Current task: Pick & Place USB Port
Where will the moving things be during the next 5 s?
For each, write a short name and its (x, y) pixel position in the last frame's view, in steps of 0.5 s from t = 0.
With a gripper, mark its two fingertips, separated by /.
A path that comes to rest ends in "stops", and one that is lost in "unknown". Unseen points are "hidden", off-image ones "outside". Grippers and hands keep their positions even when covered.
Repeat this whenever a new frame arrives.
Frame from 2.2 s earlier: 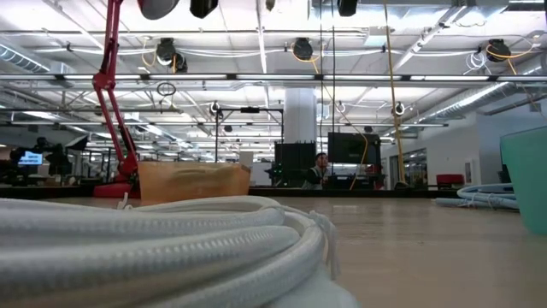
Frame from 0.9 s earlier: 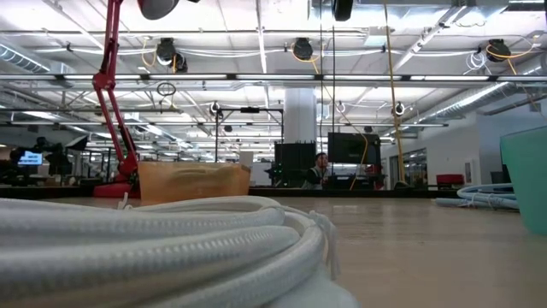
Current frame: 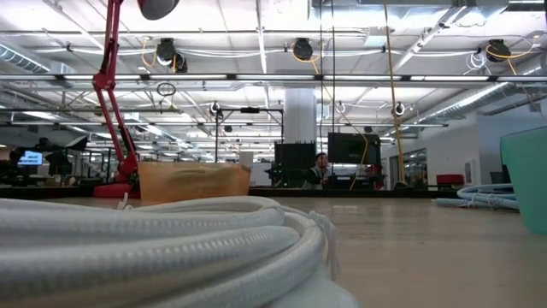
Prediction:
robot's left gripper: outside outside outside outside (57, 76)/(59, 67) outside outside outside outside (184, 99)/(197, 83) (215, 132)/(213, 117)
robot's right gripper: outside outside outside outside outside (408, 28)/(404, 56) outside/(388, 26) outside outside outside outside/(423, 4)

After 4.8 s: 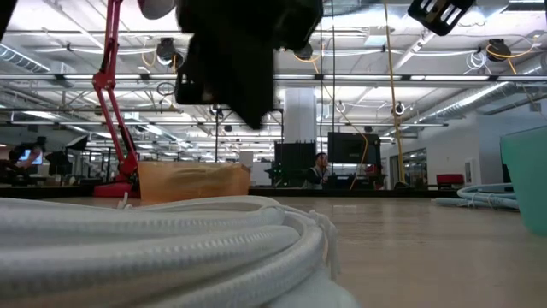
coiled white braided cable: (167, 252) (167, 252) (167, 252) (167, 252) (167, 252) (232, 107) (203, 93) (199, 105) (198, 116) (187, 127) (181, 137)
robot's left gripper: (254, 123)/(263, 108) (203, 125)/(188, 101) (189, 172)/(159, 149) (201, 188)/(184, 170) (174, 257)/(168, 257) (195, 135)/(196, 133) (185, 83)/(187, 83) (186, 107)/(188, 106) (188, 109)/(189, 109) (198, 137)/(198, 136) (182, 137)/(182, 136)
robot's right gripper: outside outside/(409, 16) outside/(401, 22) outside/(402, 21) outside/(413, 17) outside/(440, 23) (406, 2)/(398, 27) (371, 23)/(372, 43) (360, 28)/(363, 46) stops

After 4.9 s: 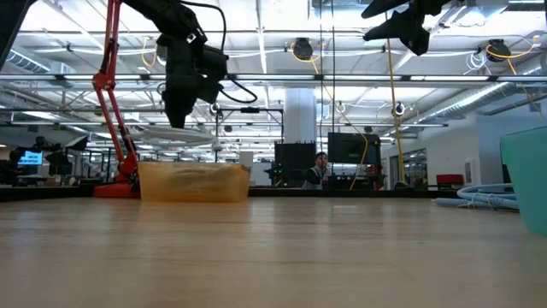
coiled white braided cable: (175, 137) (202, 139) (215, 113) (268, 58) (263, 53) (288, 55) (297, 44) (295, 38) hidden hidden hidden
robot's left gripper: (177, 137)/(177, 136) (198, 137)/(198, 136) (206, 121)/(206, 120) (266, 50)/(266, 50) (265, 46)/(264, 46) (285, 50)/(284, 50) (295, 38)/(295, 39) (262, 13)/(271, 6) outside outside outside
robot's right gripper: (360, 28)/(363, 47) (360, 28)/(363, 47) (358, 32)/(363, 51) (302, 31)/(306, 55) (295, 26)/(297, 49) (293, 30)/(296, 53) (291, 38)/(292, 46) (290, 14)/(290, 16) outside outside outside

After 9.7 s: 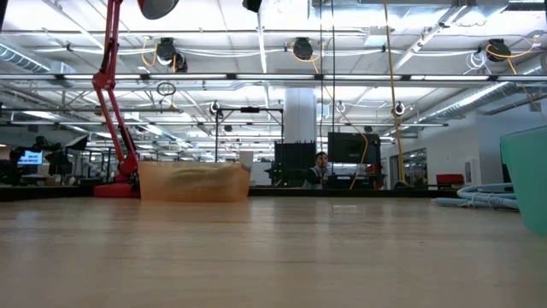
coiled white braided cable: hidden hidden hidden hidden hidden hidden (208, 25) (207, 59) (206, 115) (206, 154) (204, 163)
robot's left gripper: outside outside outside outside outside outside (203, 21)/(207, 18) (201, 81)/(206, 80) (187, 140)/(191, 138) (177, 164)/(182, 163) (169, 171)/(174, 170)

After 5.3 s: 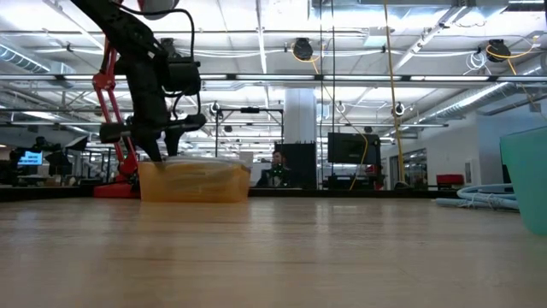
coiled light blue cable: (489, 197) (489, 197) (489, 197) (489, 197) (489, 197) (489, 197) (489, 197) (489, 197) (489, 197) (491, 198) (459, 177)
robot's left gripper: (161, 172)/(170, 171) (171, 168)/(184, 165) (156, 167)/(171, 164) (145, 164)/(170, 160) (219, 99)/(235, 84) (258, 38)/(271, 14) (261, 23)/outside (259, 5)/outside (259, 4)/outside (260, 5)/outside (259, 9)/outside
robot's right gripper: outside outside outside outside outside (454, 12)/(450, 23) (463, 137)/(467, 146) (475, 182)/(485, 182) (478, 192)/(490, 190) (488, 219)/(503, 218) (461, 200)/(463, 201)

